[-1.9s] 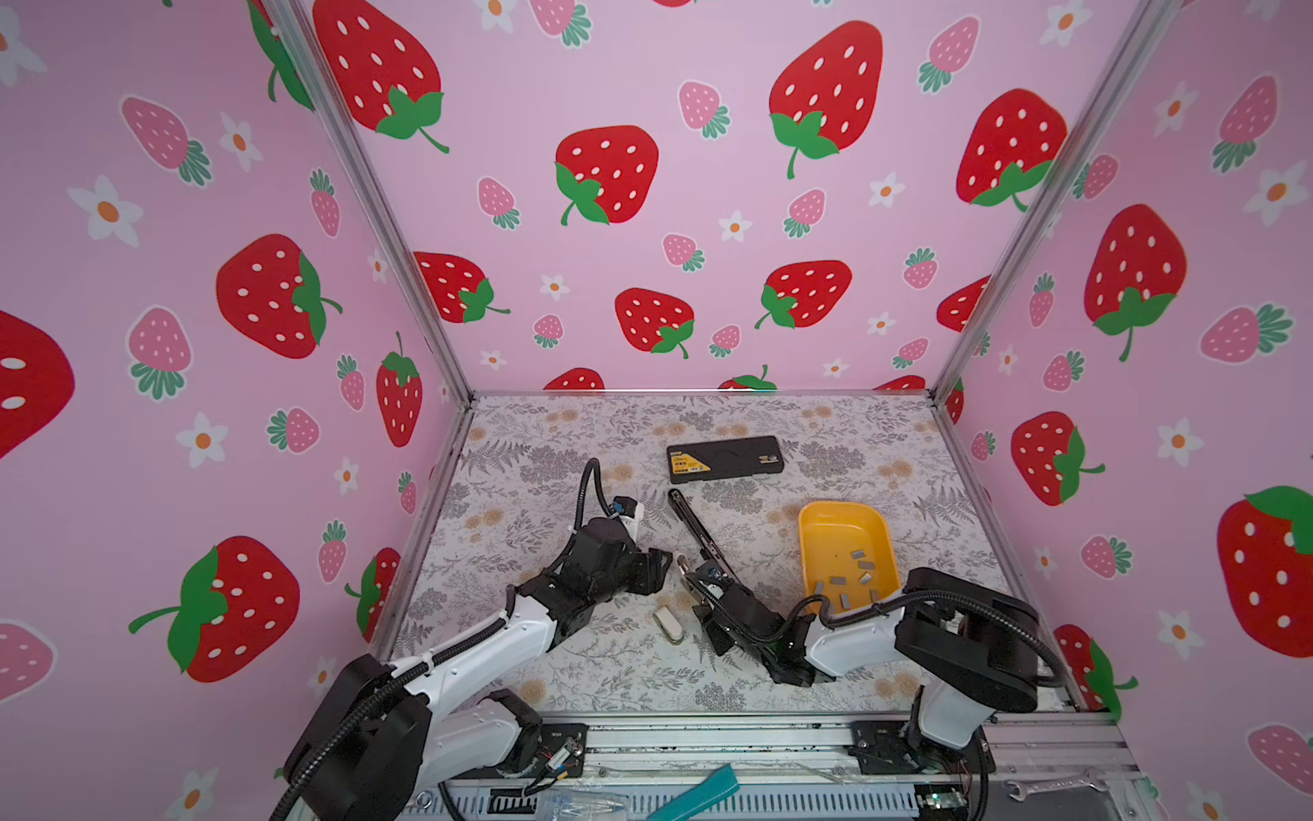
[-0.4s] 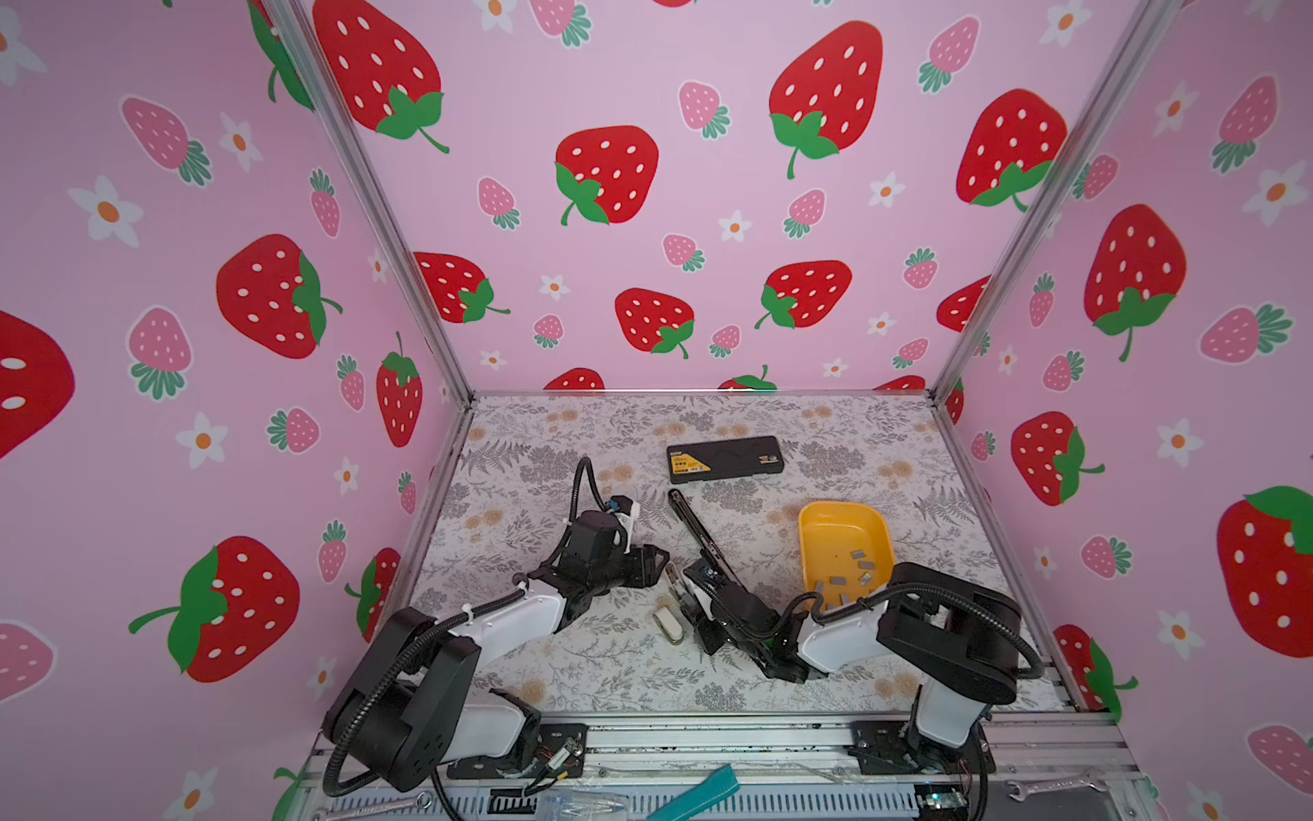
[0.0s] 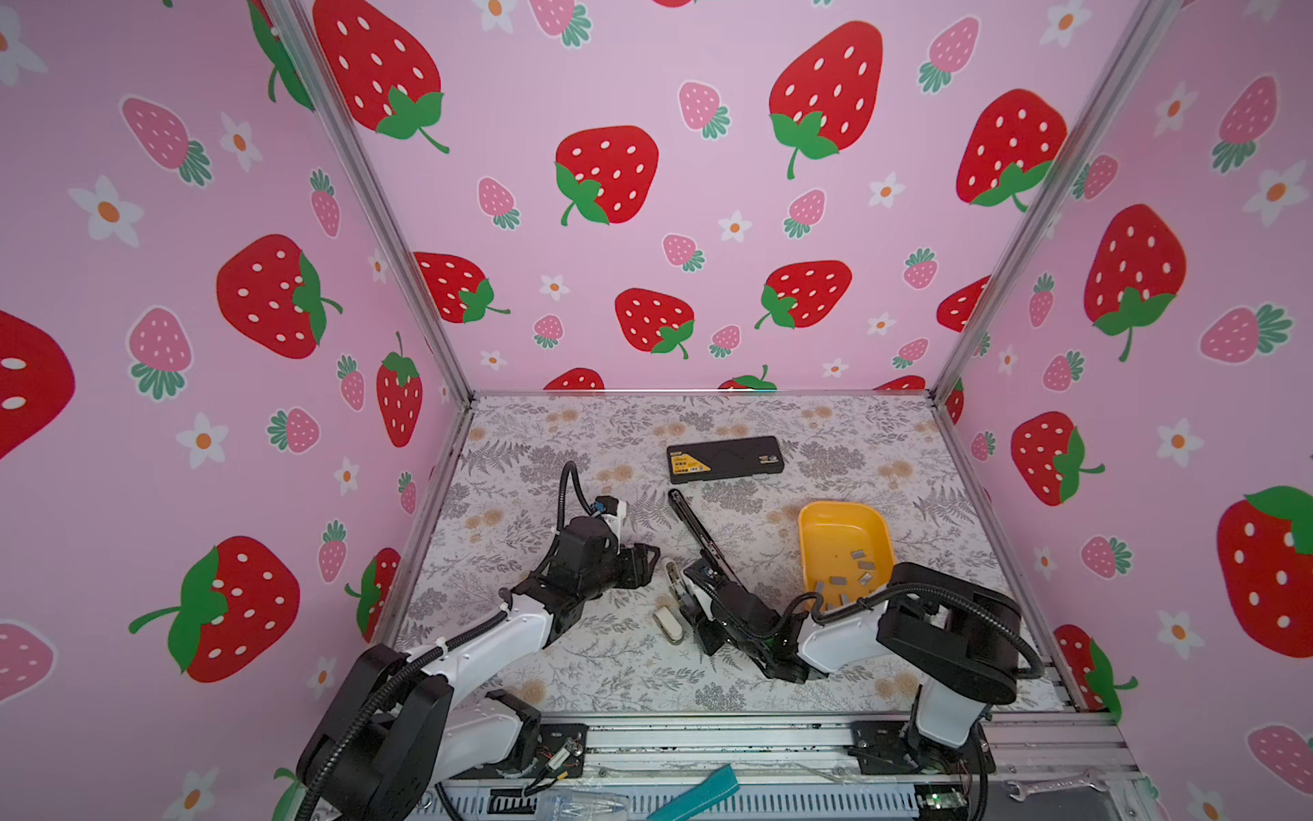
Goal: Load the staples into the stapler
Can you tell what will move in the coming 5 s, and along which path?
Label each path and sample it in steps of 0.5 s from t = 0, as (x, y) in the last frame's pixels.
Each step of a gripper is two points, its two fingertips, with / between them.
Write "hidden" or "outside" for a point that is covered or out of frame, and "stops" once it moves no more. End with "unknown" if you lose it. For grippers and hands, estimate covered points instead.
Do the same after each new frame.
robot's left gripper: (630, 552)/(658, 552) (638, 571)/(664, 571) (652, 566)/(676, 571) (655, 580)/(679, 588) (655, 580)/(678, 587) (656, 581)/(679, 589) (657, 582)/(680, 590) (660, 578)/(682, 587) (655, 572)/(680, 580) (649, 548)/(681, 555) (629, 533)/(676, 530)
robot's right gripper: (680, 609)/(692, 600) (679, 610)/(691, 601) (678, 609)/(689, 601) (688, 611)/(702, 600) (682, 596)/(690, 590) (678, 596)/(686, 591) (678, 597)/(686, 592) (680, 599)/(688, 594) (680, 595)/(694, 586) (722, 583)/(740, 575) (738, 586)/(758, 578)

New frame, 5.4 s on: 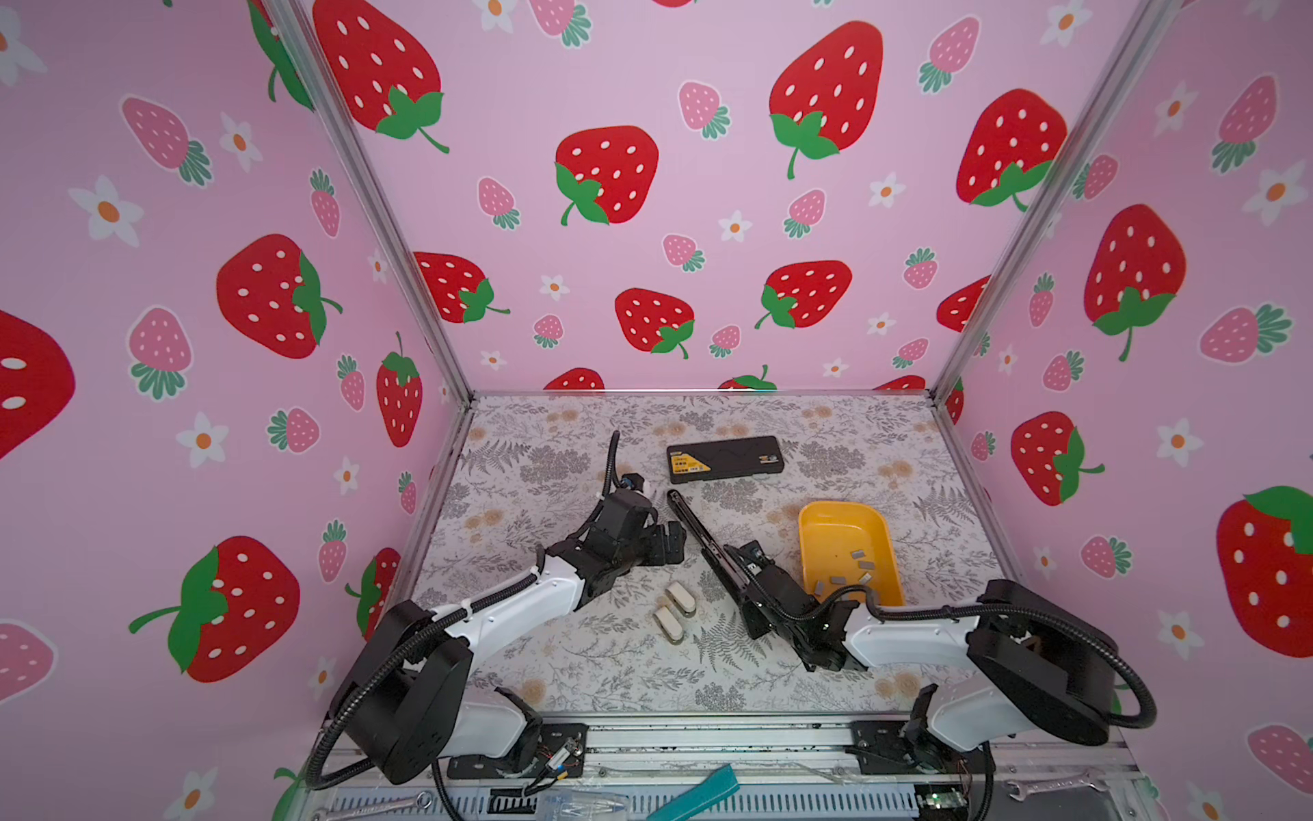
black stapler: (708, 550) (708, 554) (704, 562) (702, 564) (703, 564) (705, 567) (709, 574) (714, 583) (720, 591) stops
robot's left gripper: (638, 535)/(685, 534) (639, 538)/(685, 531) (645, 543)/(688, 529) (658, 520)/(694, 503) (666, 513)/(694, 498) (679, 504)/(696, 497) (683, 503)/(697, 503) (701, 514)/(716, 518) stops
robot's right gripper: (739, 590)/(750, 586) (733, 596)/(739, 593) (729, 604)/(734, 602) (727, 606)/(732, 604) (727, 606)/(733, 604) (727, 608)/(732, 605) (726, 611)/(731, 608) (728, 617)/(738, 610) (735, 625)/(748, 616) (741, 630)/(752, 622) (744, 630)/(753, 624)

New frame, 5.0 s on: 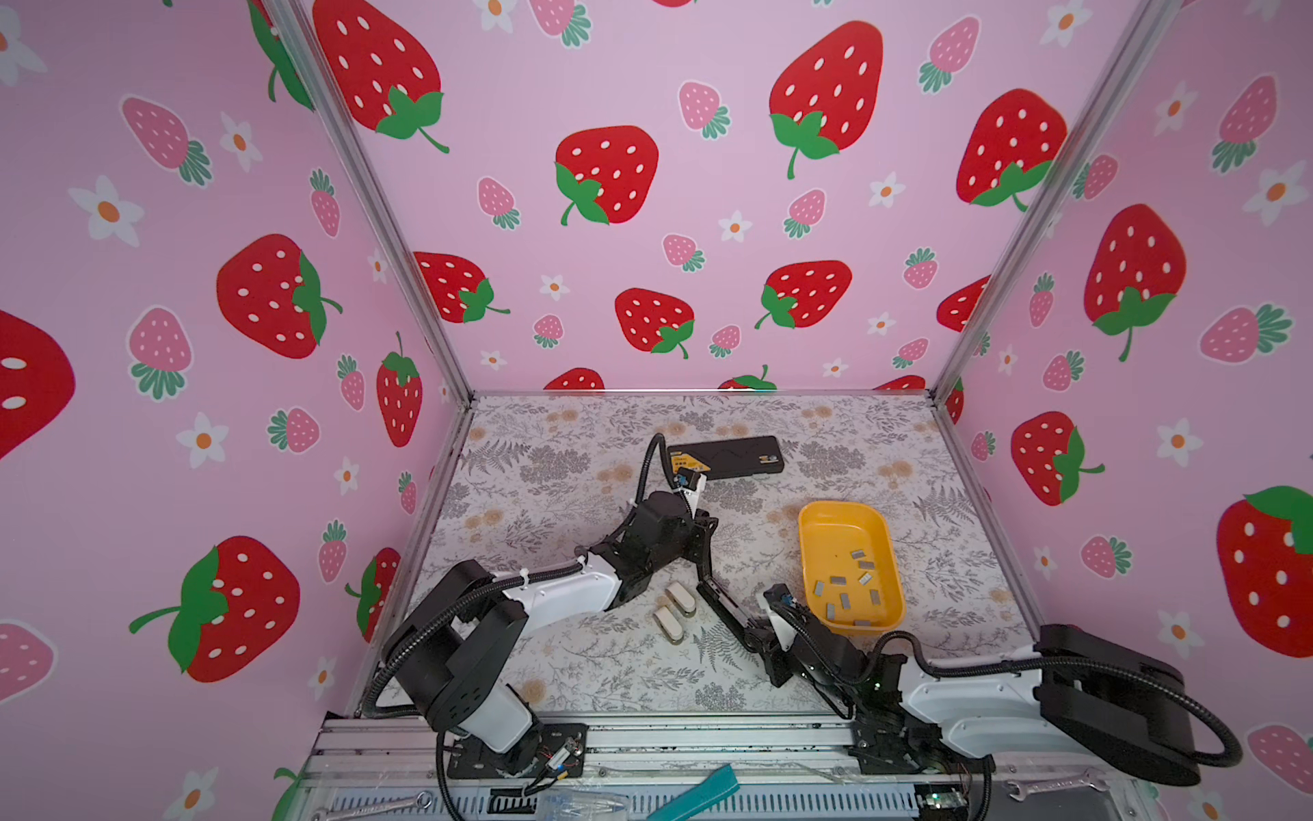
black stapler: (722, 593) (723, 596) (728, 607) (736, 620) (739, 624) (738, 623) (737, 619) stops
robot's left gripper: (703, 517)/(718, 523) (704, 517)/(719, 523) (717, 531)/(733, 543) (729, 562)/(750, 589) (727, 571)/(753, 610) (727, 566)/(754, 609) (703, 548)/(739, 586) (695, 539)/(736, 568) (693, 542)/(733, 570) (691, 551)/(730, 578) (692, 555)/(732, 582)

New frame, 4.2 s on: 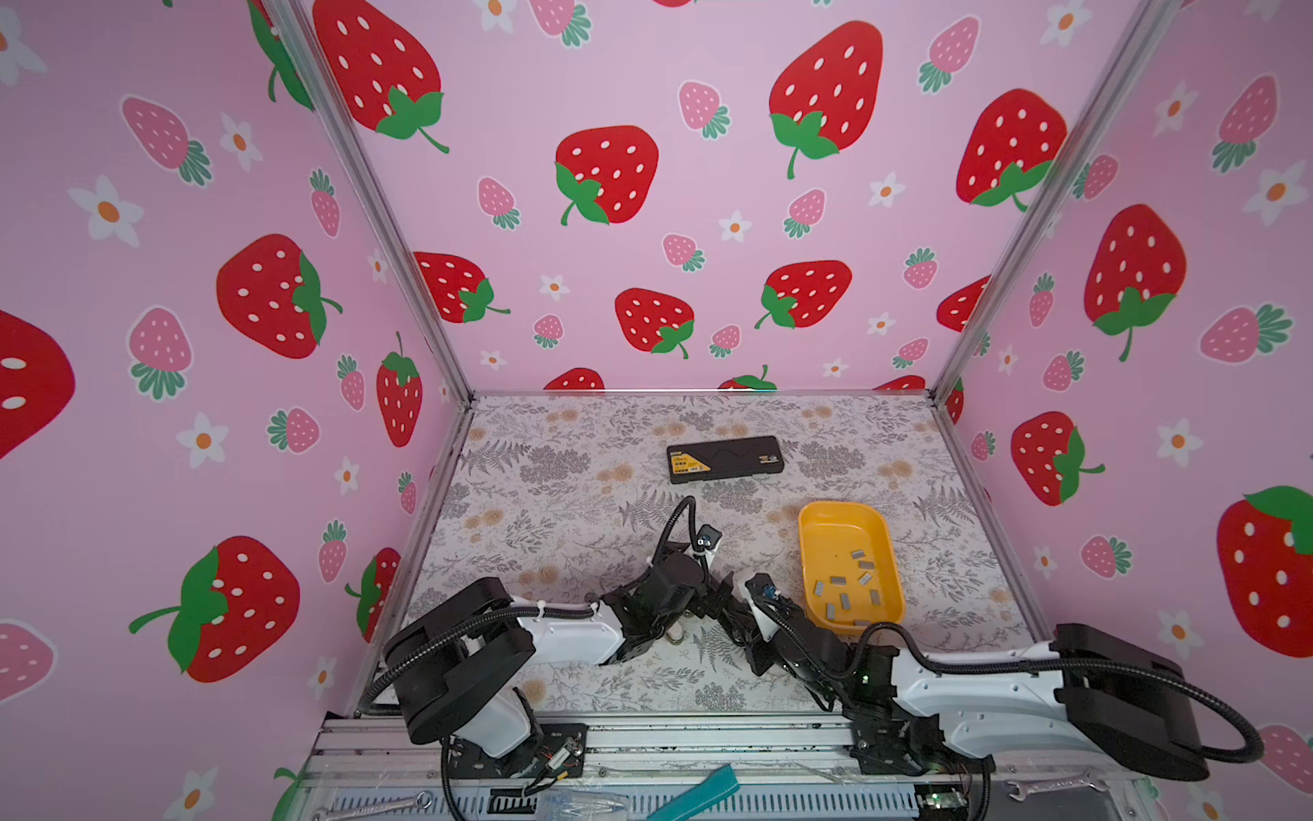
black stapler: (734, 614) (733, 614) (731, 614) (727, 613) (720, 610) (712, 608) (711, 601) (717, 588) stops
robot's left gripper: (691, 547)/(731, 574) (690, 555)/(729, 582) (694, 555)/(733, 582) (696, 554)/(735, 581) (690, 555)/(729, 581) (657, 516)/(706, 535) (571, 520)/(623, 515) (525, 526)/(573, 504) (489, 532)/(542, 515) (499, 525)/(550, 513) (524, 510)/(572, 507)
robot's right gripper: (728, 613)/(735, 608) (730, 616)/(737, 612) (731, 617)/(737, 613) (728, 613)/(733, 611) (720, 613)/(728, 609) (704, 625)/(729, 608) (710, 600)/(722, 594) (720, 587)/(735, 584) (730, 531)/(782, 525) (878, 495)/(934, 511) (864, 497)/(917, 501)

